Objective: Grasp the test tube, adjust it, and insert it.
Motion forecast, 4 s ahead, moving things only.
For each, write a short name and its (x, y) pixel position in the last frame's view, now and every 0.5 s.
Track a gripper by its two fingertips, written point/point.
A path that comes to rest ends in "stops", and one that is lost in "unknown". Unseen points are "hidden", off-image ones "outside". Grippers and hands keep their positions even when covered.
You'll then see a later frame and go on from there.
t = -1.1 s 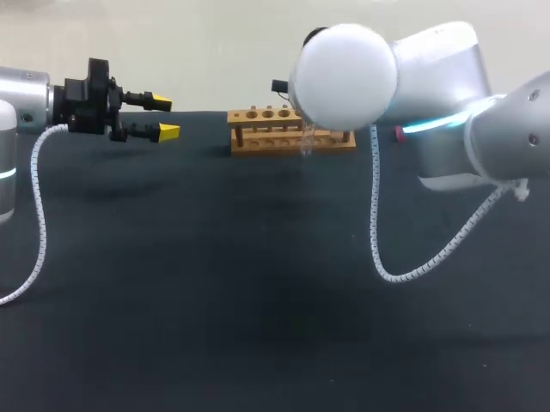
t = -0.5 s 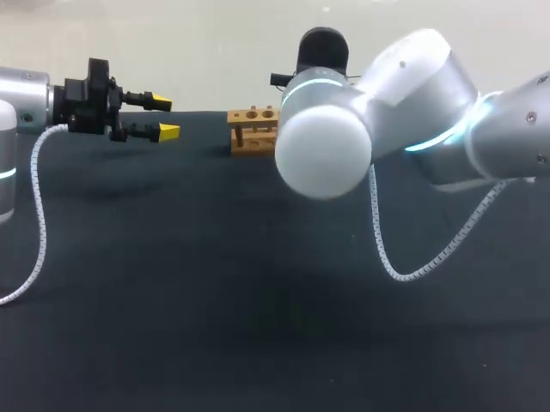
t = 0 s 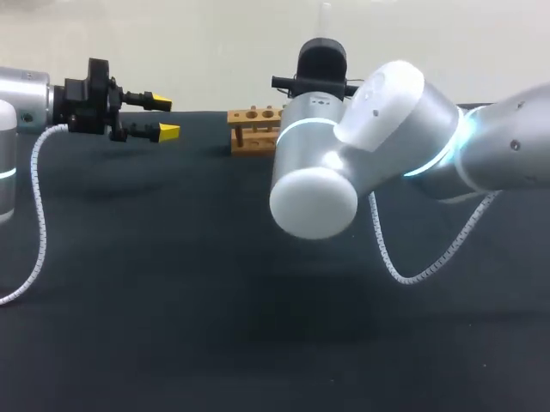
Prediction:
clear glass test tube: (321, 61) (324, 59) (328, 57) (327, 64) (325, 72) (323, 83) (321, 91) stops
robot's right gripper: (314, 61)/(325, 62) (317, 58)/(328, 59) (322, 56)/(333, 57) (321, 61)/(332, 62) (318, 72)/(329, 73) (315, 82)/(325, 84) (315, 88)/(325, 90) (311, 88)/(329, 91) (291, 91)/(334, 96)

